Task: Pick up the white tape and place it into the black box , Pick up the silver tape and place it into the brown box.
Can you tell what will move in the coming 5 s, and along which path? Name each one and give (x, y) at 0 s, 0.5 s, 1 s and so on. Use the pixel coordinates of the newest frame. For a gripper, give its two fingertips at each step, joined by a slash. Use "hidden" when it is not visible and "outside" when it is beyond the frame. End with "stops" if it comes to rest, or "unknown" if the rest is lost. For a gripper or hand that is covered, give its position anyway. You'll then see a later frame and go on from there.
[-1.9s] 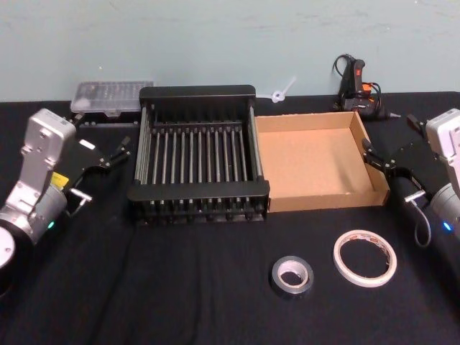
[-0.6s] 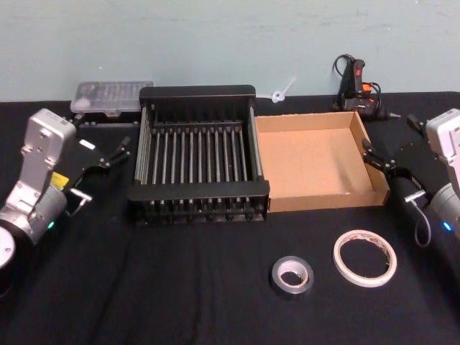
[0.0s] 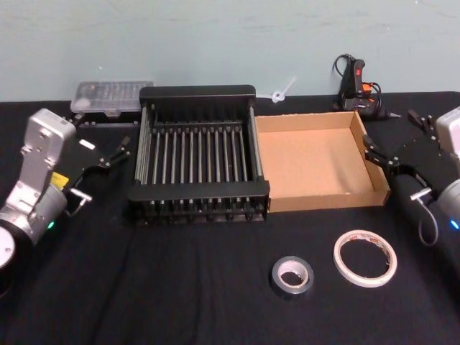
robot's right gripper: (366, 135)/(408, 114) (371, 149)/(411, 124) (370, 182)/(406, 156) (371, 211)/(405, 189) (366, 234)/(398, 213) (359, 244)/(390, 223) (358, 245)/(389, 225) (358, 245)/(389, 225) (357, 247)/(388, 226) stops

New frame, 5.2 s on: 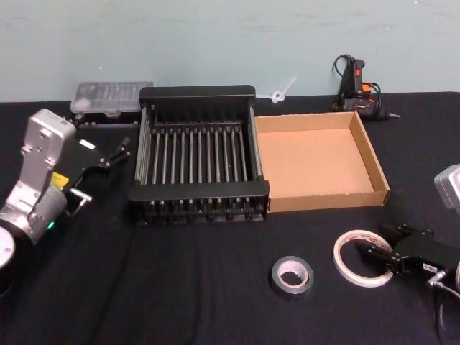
white tape roll: (365, 259) (363, 259) (361, 258) (360, 249) (355, 221) (341, 189) (309, 162) (278, 144) (247, 137) (225, 136) (224, 142)
robot's right gripper: (361, 243)/(383, 229) (371, 239)/(377, 234) (373, 238)/(376, 236) (372, 231)/(375, 229) (370, 201)/(373, 199) (353, 166)/(356, 163) (322, 137)/(325, 134) (288, 121)/(291, 118) (254, 114)/(257, 111) (232, 113)/(235, 110) (232, 114)/(236, 109)

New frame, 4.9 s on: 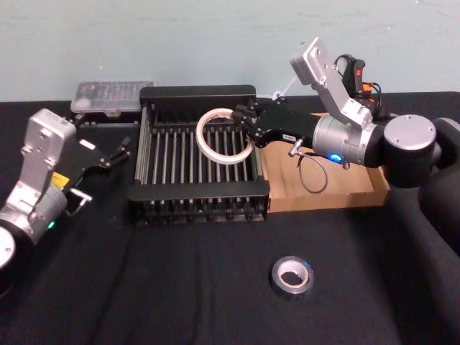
white tape roll: (225, 136) (218, 165) stops
robot's right gripper: (233, 113)/(236, 110) (226, 118)/(238, 104) (221, 125)/(244, 98) (237, 112)/(264, 85) (272, 127)/(300, 100) (294, 179)/(321, 149) (300, 223)/(324, 192) (301, 254)/(323, 222) (297, 266)/(317, 234) (294, 272)/(314, 240) (288, 273)/(308, 241)

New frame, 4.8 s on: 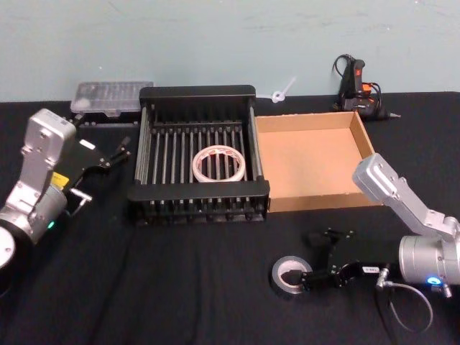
silver tape roll: (292, 277) (292, 277) (292, 277) (292, 277) (295, 275) (297, 275) (298, 266) (304, 224) (313, 176) (315, 169) (318, 161)
robot's right gripper: (290, 273)/(309, 241) (287, 274)/(307, 242) (287, 275)/(306, 242) (288, 274)/(305, 243) (292, 266)/(301, 250) (297, 261)/(300, 255) (296, 258)/(300, 252) (308, 205)/(313, 201) (317, 158)/(322, 154) (322, 151)/(327, 148) (322, 150)/(328, 147)

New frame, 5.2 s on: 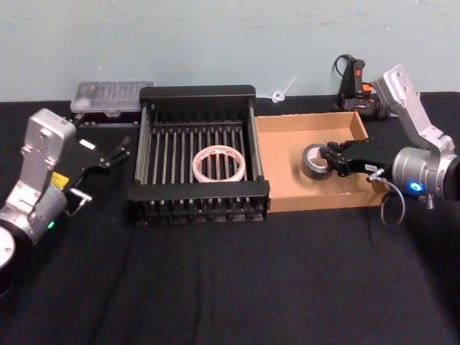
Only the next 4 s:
silver tape roll: (318, 161) (320, 172) stops
robot's right gripper: (322, 150)/(327, 147) (317, 153)/(329, 145) (310, 157)/(336, 141) (311, 155)/(341, 137) (335, 131)/(374, 113) (350, 140)/(391, 125) stops

